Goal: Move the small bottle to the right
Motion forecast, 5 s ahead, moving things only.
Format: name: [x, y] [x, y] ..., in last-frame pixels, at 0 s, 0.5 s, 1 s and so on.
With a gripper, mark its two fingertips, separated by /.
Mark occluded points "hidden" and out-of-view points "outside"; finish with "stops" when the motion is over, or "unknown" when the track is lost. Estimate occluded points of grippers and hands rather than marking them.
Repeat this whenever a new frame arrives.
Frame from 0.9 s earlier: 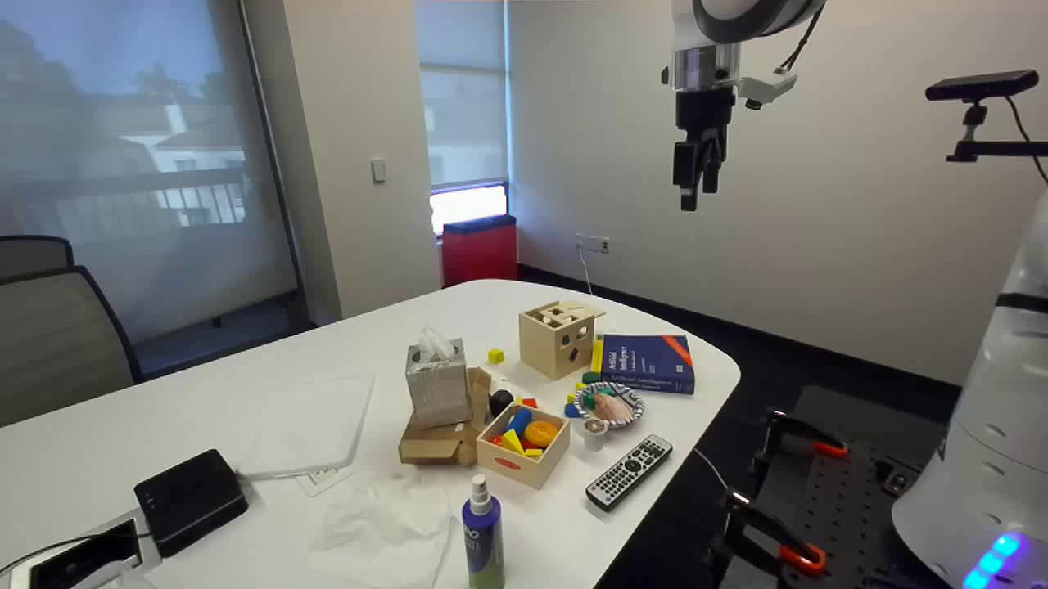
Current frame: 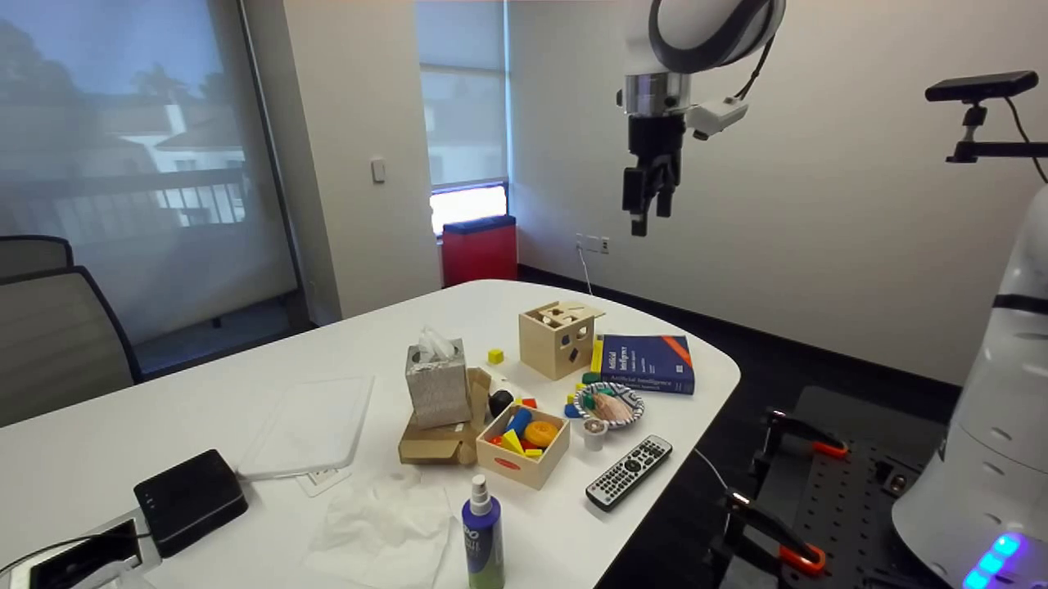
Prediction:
small purple and green spray bottle: [483, 542] [483, 542] [483, 542] [483, 542] [485, 542] [491, 542] [491, 542] [491, 542] [495, 539] [501, 520] [527, 419]
gripper: [662, 216]/[640, 234] [565, 308]/[536, 332] [497, 397]/[462, 425] [473, 449]/[430, 482] [477, 490]/[418, 523] [500, 481]/[438, 505] [517, 479]/[456, 504] [515, 485]/[462, 507] [503, 497]/[482, 506] [506, 486]/[486, 495] [530, 388]/[513, 394]

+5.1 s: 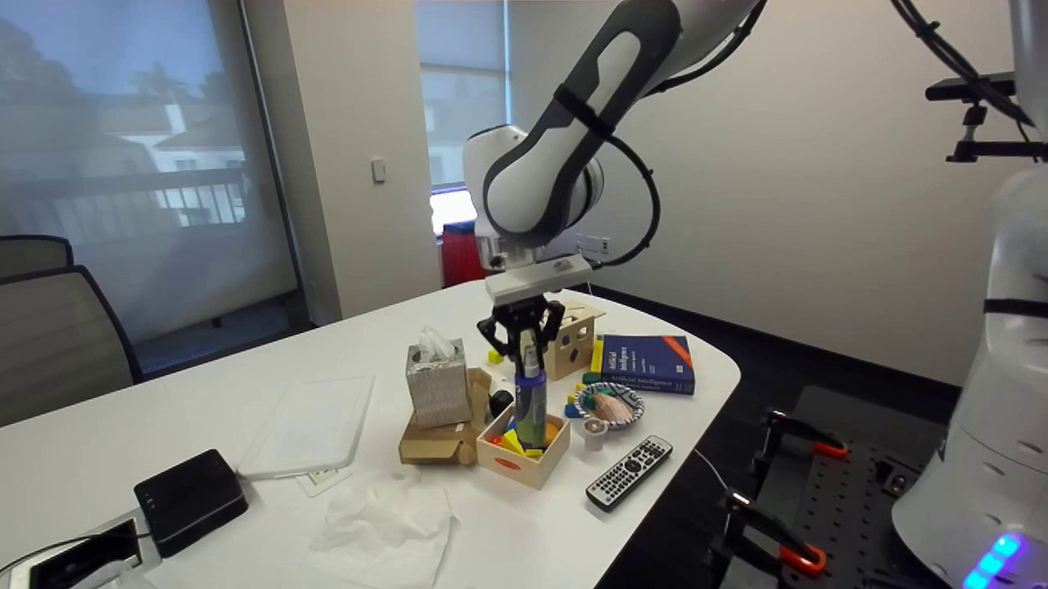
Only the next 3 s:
small purple and green spray bottle: [530, 402] [561, 329] [559, 335] [554, 348] [549, 361] [542, 366] [539, 368]
gripper: [535, 372]/[519, 377] [570, 297]/[556, 300] [573, 298]/[560, 302] [561, 321]/[548, 324] [557, 337]/[545, 340] [551, 341]/[539, 343] [551, 342]/[531, 345]

